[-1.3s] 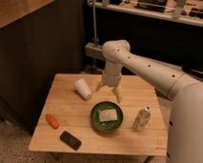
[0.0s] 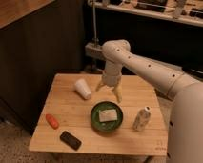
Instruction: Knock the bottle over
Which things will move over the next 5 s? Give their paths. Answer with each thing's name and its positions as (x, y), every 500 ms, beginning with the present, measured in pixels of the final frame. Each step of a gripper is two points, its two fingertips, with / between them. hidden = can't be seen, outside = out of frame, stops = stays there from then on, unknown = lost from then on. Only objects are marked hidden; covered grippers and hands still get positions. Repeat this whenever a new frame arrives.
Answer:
robot's right gripper: (117, 101)/(97, 91) (121, 103)/(101, 92) (130, 106)/(111, 94) (134, 104)/(121, 96) (135, 105)/(131, 102) (141, 108)/(139, 106) (147, 111)/(144, 109) (151, 113)/(149, 110) (144, 113)/(141, 111) (150, 115)/(147, 113) (148, 119)/(145, 117)

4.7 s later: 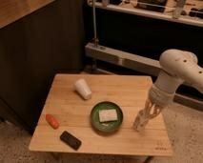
robot's right gripper: (149, 116)/(146, 115) (149, 119)/(146, 117) (151, 123)/(147, 121) (149, 126)/(146, 124) (149, 130)/(145, 128) (154, 128)/(151, 125) (157, 126)/(154, 124) (158, 124)/(155, 122) (161, 126)/(158, 124) (158, 126)/(156, 124) (151, 123)/(148, 121)

